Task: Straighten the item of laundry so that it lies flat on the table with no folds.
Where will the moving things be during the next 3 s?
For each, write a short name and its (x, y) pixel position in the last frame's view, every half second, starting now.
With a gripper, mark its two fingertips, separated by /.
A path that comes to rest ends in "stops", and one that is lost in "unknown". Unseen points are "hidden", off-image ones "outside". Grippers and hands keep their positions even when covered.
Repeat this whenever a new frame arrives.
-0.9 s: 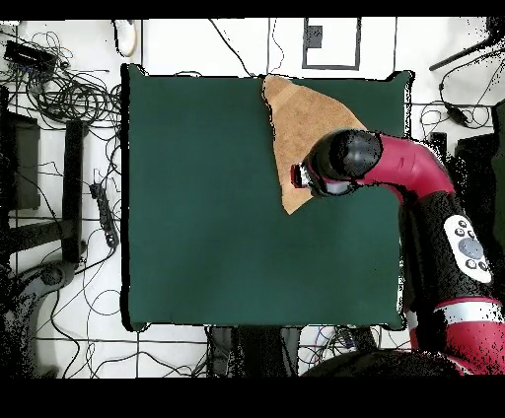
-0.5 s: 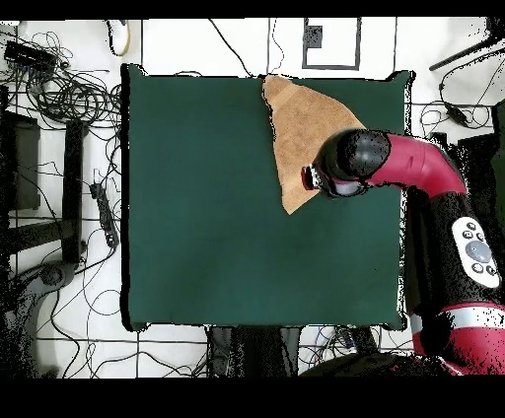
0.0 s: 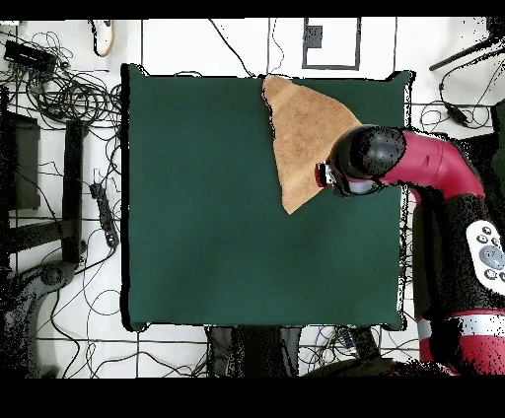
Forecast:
gripper: (326, 183)/(342, 181) (332, 176)/(349, 174) (332, 159)/(350, 157) (328, 149)/(345, 148) (318, 153)/(333, 152) (305, 158)/(320, 157) (304, 159)/(319, 159)

